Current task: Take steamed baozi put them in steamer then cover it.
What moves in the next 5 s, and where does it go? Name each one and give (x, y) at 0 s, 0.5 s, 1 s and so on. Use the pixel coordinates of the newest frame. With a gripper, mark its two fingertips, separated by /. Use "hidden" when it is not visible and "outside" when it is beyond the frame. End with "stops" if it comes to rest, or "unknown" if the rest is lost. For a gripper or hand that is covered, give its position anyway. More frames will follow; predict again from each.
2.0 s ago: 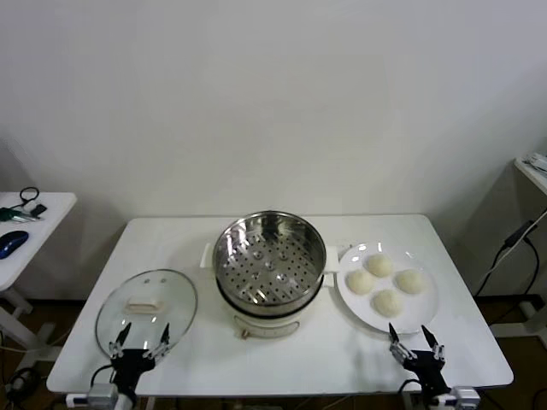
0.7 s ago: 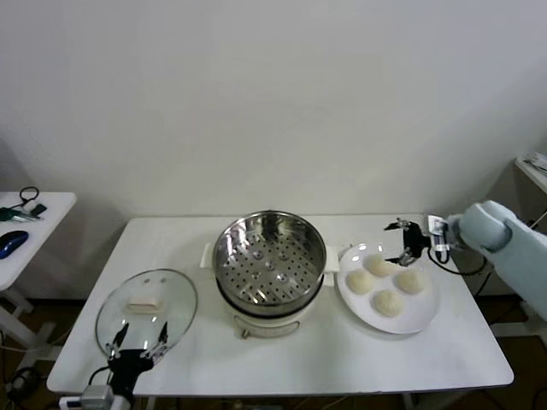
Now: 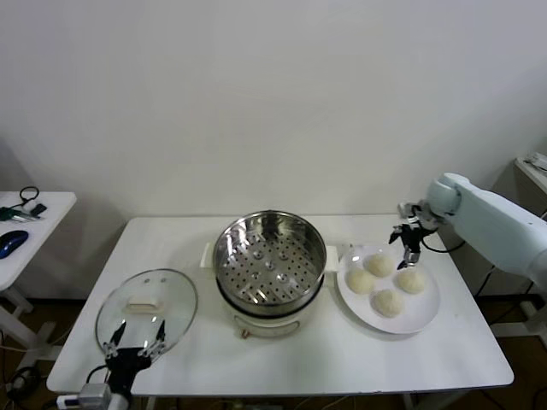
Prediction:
white baozi: (379, 265) (379, 265) (377, 260) (347, 225) (284, 215) (269, 238) stops
robot's left gripper: (127, 320)/(165, 318) (123, 322)/(161, 319) (121, 325)/(159, 322) (125, 324)/(164, 322) (130, 324)/(169, 323) (137, 327)/(175, 326) (136, 326)/(174, 326) (139, 323)/(177, 322) (138, 319)/(176, 318) (133, 323)/(172, 321) (131, 324)/(170, 322)
robot's right gripper: (392, 248)/(399, 273) (381, 254)/(388, 275) (380, 245)/(385, 261) (327, 182)/(344, 196) (272, 220)/(294, 226) (262, 237)/(283, 241) (262, 237)/(288, 242) (298, 200)/(326, 217) (364, 226)/(377, 255) (367, 261)/(373, 289) (364, 272)/(367, 295)

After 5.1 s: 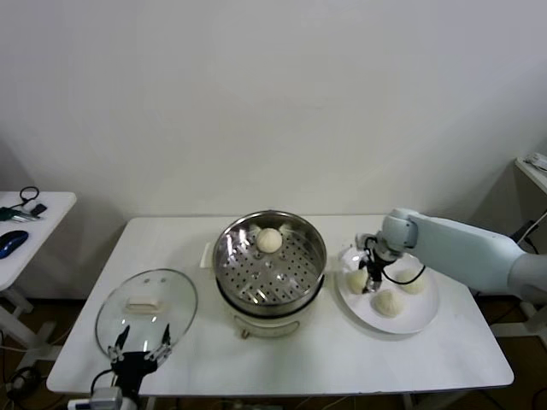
white baozi: (360, 281) (346, 256) (305, 207) (246, 241) (242, 258) stops
white baozi: (387, 302) (387, 302) (387, 302) (387, 302) (387, 302) (387, 302) (387, 302) (387, 302) (387, 302) (382, 299) (342, 276)
robot's right gripper: (364, 273)/(367, 294) (360, 238)/(364, 257) (285, 201)/(288, 224) (250, 239)/(253, 262) (248, 250)/(250, 272) (255, 238)/(260, 269) (345, 226)/(355, 258) (389, 268)/(397, 299) (395, 285)/(400, 315) (388, 291)/(392, 315) (373, 250)/(383, 271)

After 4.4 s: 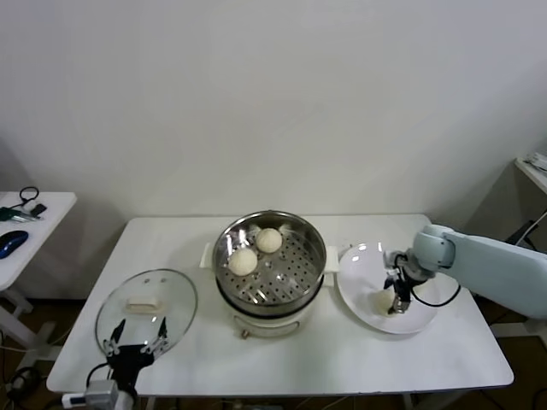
white baozi: (387, 302) (347, 279) (308, 256) (281, 249) (274, 267) (268, 284) stops
white baozi: (410, 281) (410, 281) (410, 281) (410, 281) (410, 281) (410, 281) (410, 281) (410, 281) (410, 281) (406, 274) (396, 255)
robot's right gripper: (388, 291)/(393, 315) (379, 260)/(388, 282) (301, 213)/(323, 228) (267, 263)/(294, 267) (263, 288)/(289, 288) (253, 272)/(288, 272) (325, 212)/(354, 231) (398, 233)/(414, 261) (410, 256)/(419, 283) (412, 268)/(420, 294) (417, 269)/(422, 288)

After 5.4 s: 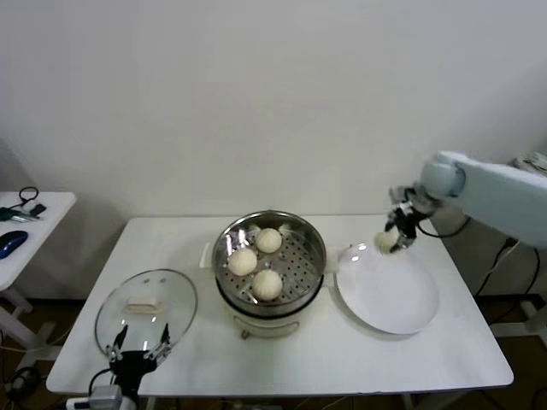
white baozi: (387, 241) (306, 229) (292, 255) (290, 259) stops
robot's left gripper: (129, 323)/(168, 321) (127, 323)/(166, 321) (126, 324)/(166, 322) (125, 324)/(165, 321) (126, 320)/(166, 317) (130, 301)/(170, 301) (134, 293)/(174, 297) (108, 286)/(149, 294) (120, 294)/(144, 308) (132, 296)/(145, 312) (133, 283)/(143, 299)
robot's right gripper: (382, 229)/(389, 249) (306, 222)/(314, 244) (295, 247)/(303, 268) (292, 251)/(301, 273) (296, 210)/(302, 240) (334, 150)/(316, 176) (402, 177)/(373, 191) (423, 259)/(392, 263) (430, 297)/(396, 297) (436, 307)/(401, 305) (437, 312)/(401, 310)

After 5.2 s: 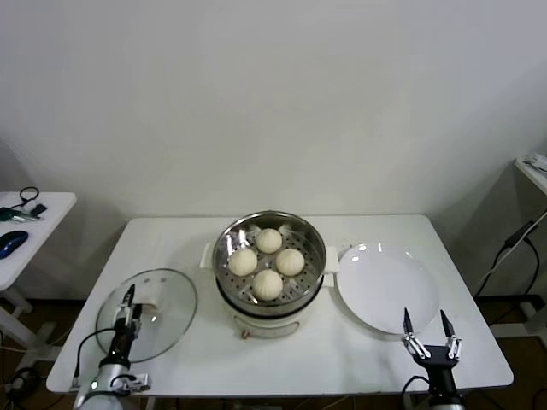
glass lid with cream handle: (146, 314) (140, 306) (133, 298) (160, 281) (196, 261) (232, 242) (267, 249) (271, 255) stops
robot's left gripper: (134, 284)/(143, 298) (138, 290)/(140, 294) (129, 283)/(130, 284) (112, 237)/(113, 239) (159, 220)/(160, 222) (219, 214)/(220, 216) (264, 216)/(265, 219) (265, 228)/(265, 230) stops
robot's right gripper: (437, 312)/(401, 310) (435, 311)/(399, 310) (437, 309)/(401, 307) (436, 307)/(399, 306) (428, 308)/(392, 308) (432, 313)/(396, 314) (445, 317)/(408, 317) (452, 318)/(415, 317) (453, 319)/(415, 317) (451, 321)/(414, 321) (448, 323)/(411, 322)

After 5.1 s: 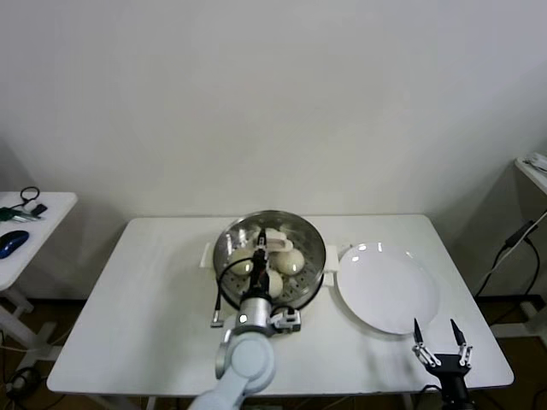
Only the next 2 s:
robot's left gripper: (264, 229)/(264, 231) (264, 224)/(267, 234) (250, 221)/(263, 245) (175, 219)/(209, 238) (104, 268)/(146, 271)

